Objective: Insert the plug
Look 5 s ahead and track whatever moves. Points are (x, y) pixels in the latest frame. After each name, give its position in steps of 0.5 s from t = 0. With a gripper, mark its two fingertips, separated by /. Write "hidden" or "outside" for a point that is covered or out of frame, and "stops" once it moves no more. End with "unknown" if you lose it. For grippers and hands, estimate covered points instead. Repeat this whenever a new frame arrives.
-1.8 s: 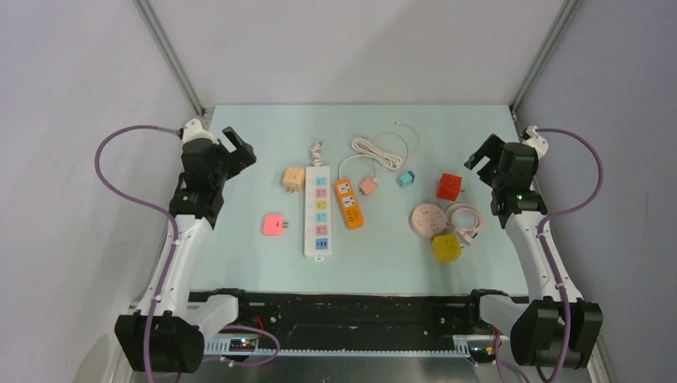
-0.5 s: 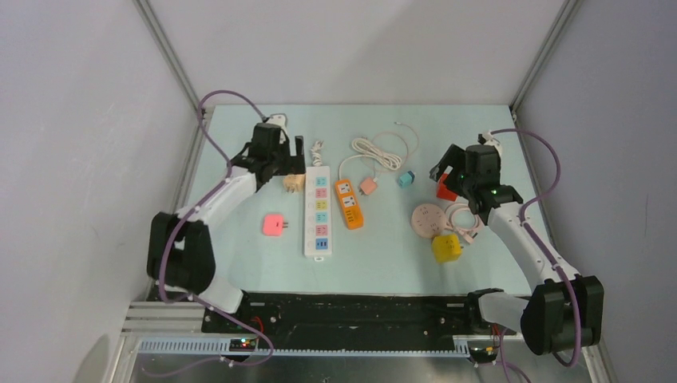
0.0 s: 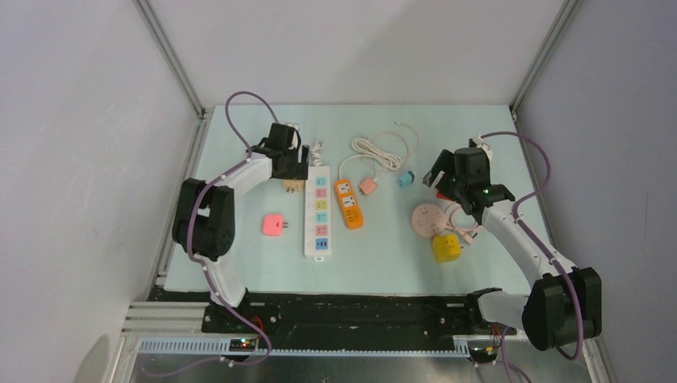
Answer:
beige cube plug: (293, 179) (293, 179) (293, 179) (320, 160) hidden hidden hidden (344, 170) (370, 166) (392, 167) (399, 187)
robot's left gripper: (280, 175)/(304, 176) (281, 180)/(303, 181) (287, 181)/(303, 182) (302, 151)/(319, 156) (328, 164)/(341, 180) (335, 163)/(345, 183) (336, 168)/(345, 188) (322, 155)/(344, 184) (301, 145)/(331, 165) (278, 142)/(313, 148) (252, 151)/(281, 141)
robot's right gripper: (426, 177)/(449, 190) (427, 181)/(450, 194) (424, 182)/(446, 195) (381, 162)/(404, 169) (353, 159)/(373, 162) (333, 171)/(350, 171) (331, 178)/(343, 178) (338, 173)/(352, 173) (370, 165)/(386, 163) (378, 175)/(395, 166) (363, 200)/(379, 192)

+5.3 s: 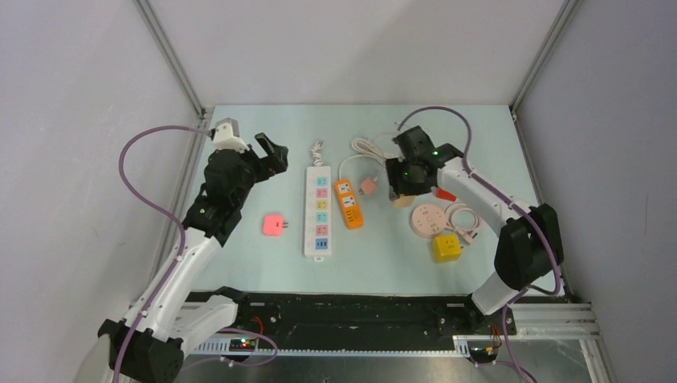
beige cube plug: (402, 197) (431, 206) (433, 208) (381, 217) (329, 226) (317, 227) stops
robot's left gripper: (257, 157)/(285, 148) (262, 160)/(290, 151) (263, 164)/(290, 155) (264, 167)/(291, 156) (246, 183)/(269, 166) (244, 191)/(266, 172) (240, 192)/(260, 172) (242, 193)/(261, 173) stops
robot's right gripper: (392, 197)/(410, 194) (422, 203)/(442, 205) (421, 206)/(441, 207) (357, 226)/(372, 216) (316, 230)/(323, 215) (320, 234)/(323, 216) stops

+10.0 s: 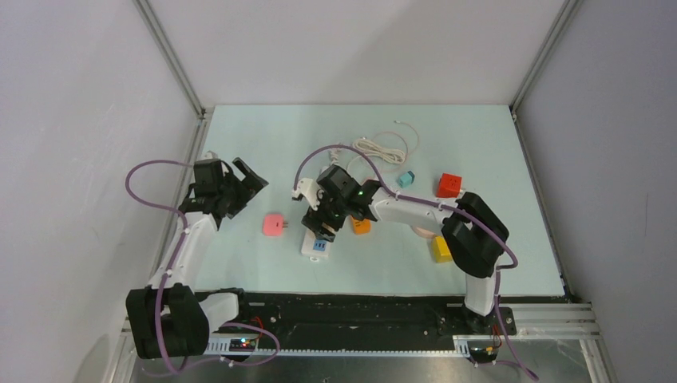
robot's left gripper: (246, 203)/(266, 183) (246, 203)/(266, 183) (246, 203)/(266, 184) (246, 204)/(266, 184) (246, 204)/(266, 184) (246, 204)/(266, 184) (246, 204)/(266, 184) (245, 204)/(266, 184) (251, 201)/(273, 184) (258, 215)/(281, 199) (254, 229)/(277, 213)
robot's right gripper: (318, 237)/(326, 216) (323, 238)/(330, 220) (323, 238)/(329, 221) (322, 238)/(328, 221) (320, 238)/(327, 222) (317, 238)/(324, 222) (314, 238)/(322, 222) (319, 243)/(333, 220) (338, 197)/(363, 182) (381, 186)/(408, 185) (380, 189)/(407, 188)

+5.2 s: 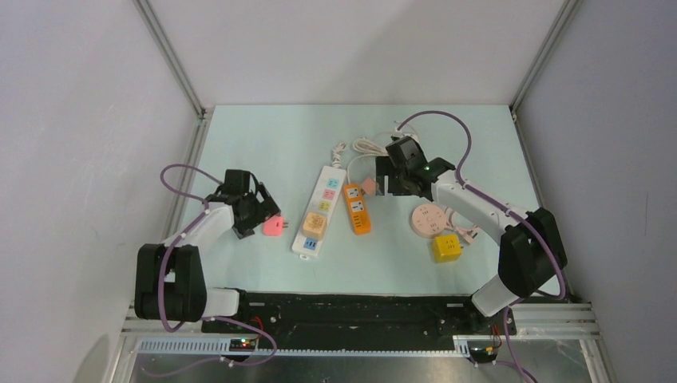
red cube plug: hidden hidden (449, 186) (443, 184) (434, 178) (401, 156) (365, 151) (345, 154) (336, 157) stops
robot's left gripper: (254, 231)/(278, 214) (253, 230)/(276, 213) (251, 223)/(275, 206) (251, 216)/(275, 199) (252, 207)/(276, 190) (271, 179)/(297, 173) (316, 156)/(336, 179) (338, 150)/(354, 180) (336, 148)/(354, 175) (333, 153)/(347, 172) (334, 156)/(348, 175)
robot's right gripper: (380, 189)/(407, 189) (405, 193)/(427, 199) (436, 186)/(463, 198) (438, 186)/(457, 190) (428, 178)/(446, 182) (398, 159)/(412, 165) (369, 149)/(373, 157) (348, 159)/(348, 168) (344, 157)/(343, 169) (342, 157)/(342, 172) (346, 149)/(361, 155)

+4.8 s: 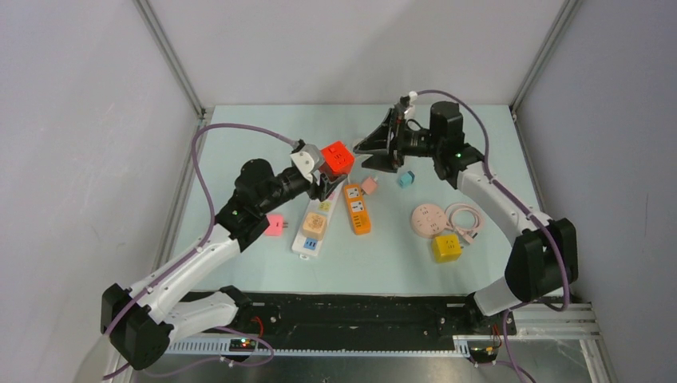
red cube plug: (336, 160) (336, 164) (338, 167) (338, 168) (340, 167) (355, 138) (347, 132) (337, 153) (331, 182) stops
robot's left gripper: (334, 155)/(348, 174) (333, 159)/(347, 179) (333, 162)/(346, 182) (331, 163)/(344, 183) (330, 164)/(343, 183) (300, 138)/(330, 155) (267, 150)/(297, 147) (256, 164)/(283, 155) (251, 167)/(279, 158) stops
robot's right gripper: (353, 150)/(361, 164) (332, 164)/(355, 158) (324, 176)/(349, 163) (321, 177)/(343, 166) (322, 175)/(340, 167) (349, 138)/(363, 139) (346, 131)/(351, 131) (323, 164)/(331, 153) (327, 188)/(335, 175) stops

